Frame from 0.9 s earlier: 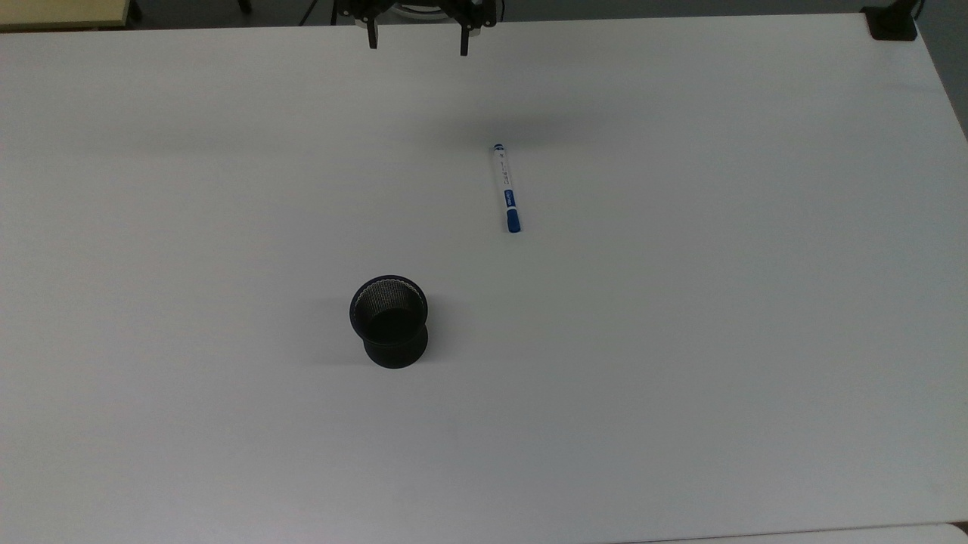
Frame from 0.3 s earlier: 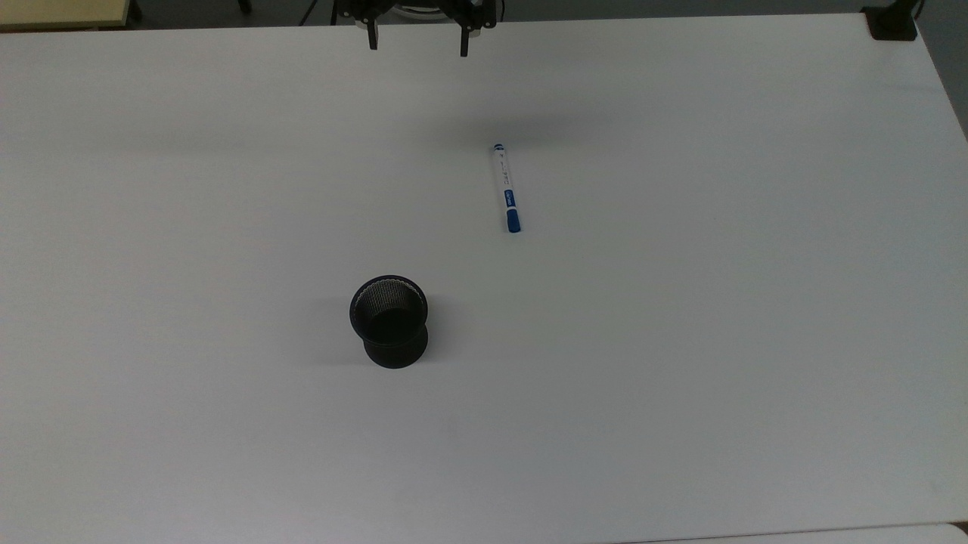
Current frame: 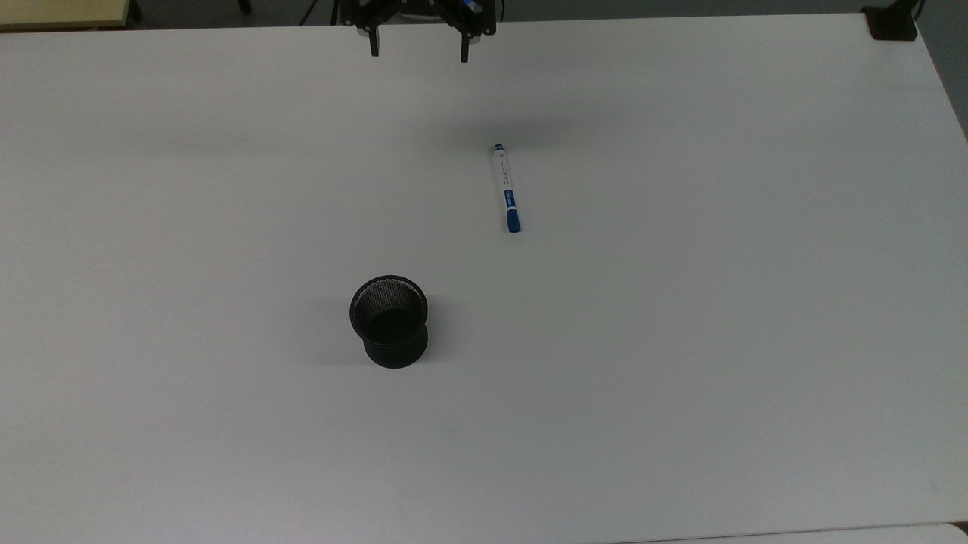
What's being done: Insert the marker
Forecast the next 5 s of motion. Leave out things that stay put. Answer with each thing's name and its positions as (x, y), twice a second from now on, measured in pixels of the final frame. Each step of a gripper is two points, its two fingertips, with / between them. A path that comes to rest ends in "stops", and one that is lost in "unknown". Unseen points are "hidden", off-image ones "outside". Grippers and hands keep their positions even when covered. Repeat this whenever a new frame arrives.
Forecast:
blue and white marker: (507, 189) (507, 189) (507, 189) (507, 189) (508, 190) (503, 200) (464, 226) (409, 260) (366, 308) (395, 321) (395, 323)
gripper: (380, 52)/(460, 57) (431, 118)/(502, 114) (463, 176)/(525, 169) (493, 198)/(529, 195) (508, 206)/(524, 204) (508, 215)/(520, 214) (461, 237)/(474, 239) (398, 270)/(414, 273) (350, 317)/(368, 320) (357, 330)/(382, 335) (358, 311)/(436, 324)

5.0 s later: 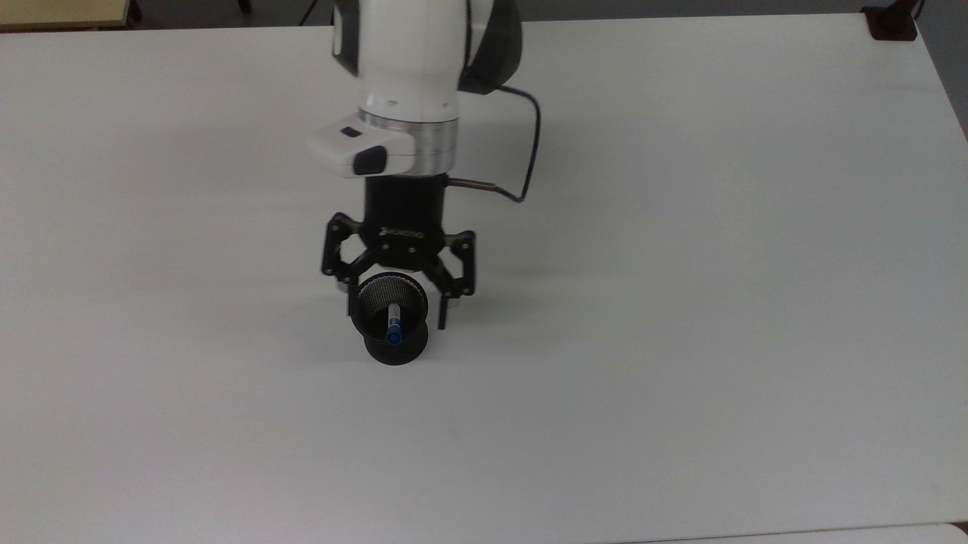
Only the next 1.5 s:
gripper: (356, 312)/(434, 324) (411, 225)/(492, 241) (401, 98)/(482, 105) (360, 56)/(442, 62)

